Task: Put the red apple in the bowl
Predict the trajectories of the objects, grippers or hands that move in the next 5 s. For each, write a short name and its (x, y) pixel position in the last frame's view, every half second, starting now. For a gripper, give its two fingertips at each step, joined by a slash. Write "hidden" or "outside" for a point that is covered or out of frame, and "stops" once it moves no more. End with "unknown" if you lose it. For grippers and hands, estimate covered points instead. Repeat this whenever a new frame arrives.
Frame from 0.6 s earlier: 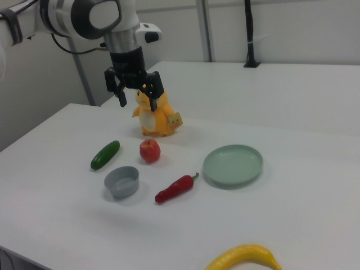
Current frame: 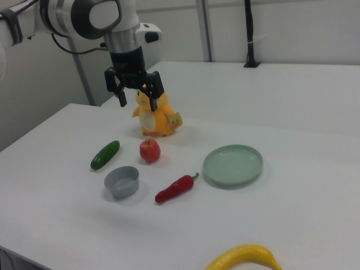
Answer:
red apple: (150, 151) (150, 151) (150, 151) (150, 151) (150, 151) (150, 151) (150, 151) (150, 148) (148, 137) (145, 126) (139, 123)
gripper: (154, 110)/(126, 106) (155, 111)/(126, 107) (155, 111)/(127, 108) (159, 114)/(133, 111) (154, 121)/(130, 118) (155, 128)/(133, 124) (158, 145)/(138, 142) (162, 152)/(142, 151) (161, 153)/(145, 152) (161, 137)/(145, 137) (146, 115)/(129, 115)

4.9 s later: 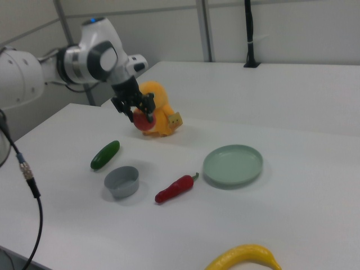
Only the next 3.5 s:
red apple: (144, 119) (127, 132) (110, 146) (107, 159) (117, 171) (119, 175) (118, 178) (117, 179)
gripper: (151, 121)/(135, 121) (132, 113)/(115, 113) (113, 139)/(96, 138) (116, 162)/(100, 160) (125, 174)/(109, 172) (126, 180)/(110, 177) (128, 177)/(108, 173) (121, 137)/(100, 134)

